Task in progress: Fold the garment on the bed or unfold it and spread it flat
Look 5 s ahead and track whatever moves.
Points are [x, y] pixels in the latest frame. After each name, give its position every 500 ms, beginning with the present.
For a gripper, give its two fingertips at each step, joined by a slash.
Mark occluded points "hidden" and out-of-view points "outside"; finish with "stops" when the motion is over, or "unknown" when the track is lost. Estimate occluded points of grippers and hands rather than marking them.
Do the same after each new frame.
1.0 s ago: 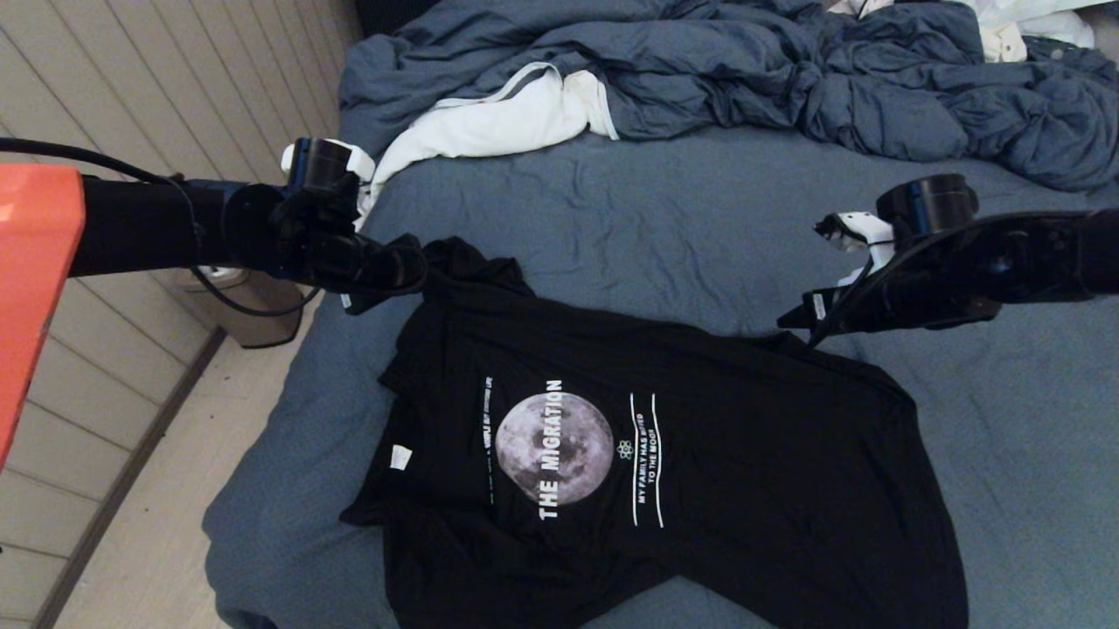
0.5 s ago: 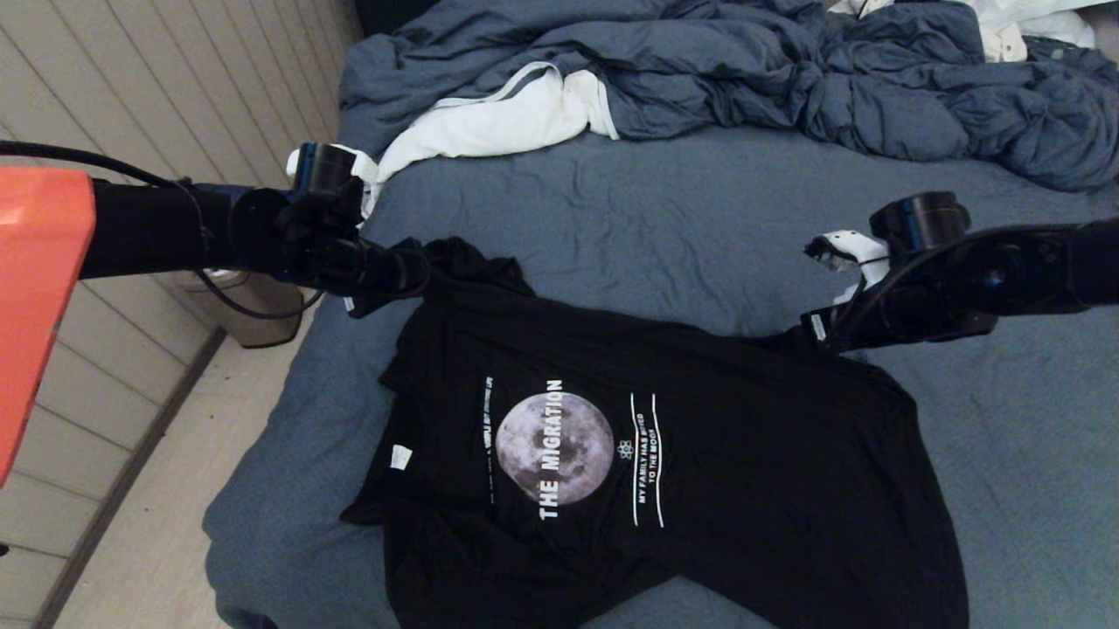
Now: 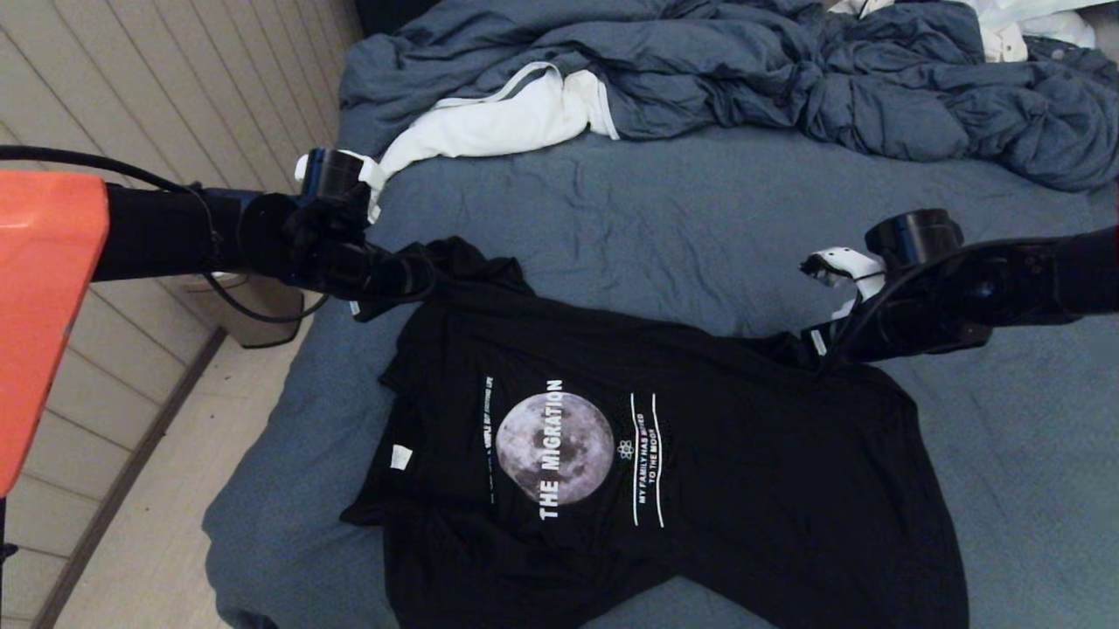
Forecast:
black T-shirt with moon print: [650, 461] [650, 461] [650, 461] [650, 461] [650, 461] [653, 459] [662, 446] [672, 438] stops
robot's left gripper: [433, 291]/[434, 291] [435, 294]/[436, 293] [437, 296]/[438, 296] [437, 296]/[439, 296] [438, 297]/[439, 296] [437, 295]/[439, 295] [436, 283]/[437, 282] stops
robot's right gripper: [783, 359]/[846, 340] [793, 358]/[835, 346] [789, 356]/[846, 339] [787, 364]/[849, 344] [816, 344]/[827, 341] [829, 321]/[831, 321] [866, 247]/[869, 247] [861, 224]/[864, 224] [872, 208]/[875, 208] [870, 214]/[872, 214] [857, 223]/[872, 222]

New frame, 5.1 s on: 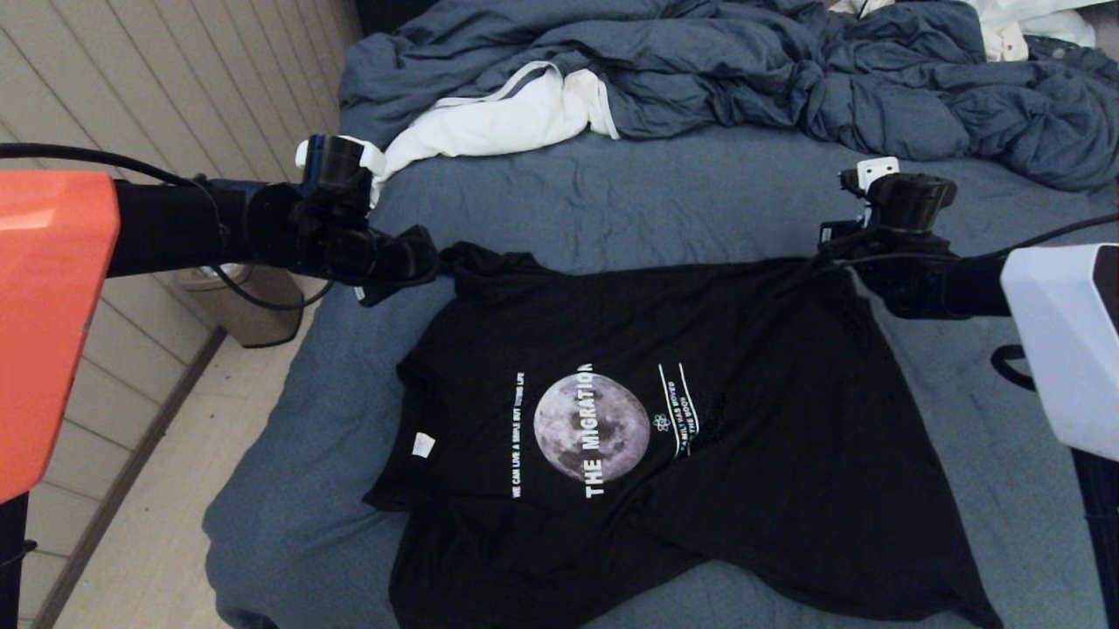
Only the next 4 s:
robot's left gripper: [437, 274]/[438, 273] [436, 270]/[437, 270] [435, 269]/[436, 268] [414, 256]/[415, 256] [291, 247]/[292, 246] outside outside outside outside
robot's right gripper: [853, 223]/[876, 222] [830, 232]/[887, 230] [821, 229]/[890, 229] [837, 226]/[883, 225] [916, 254]/[919, 254] [1116, 373]/outside outside outside outside

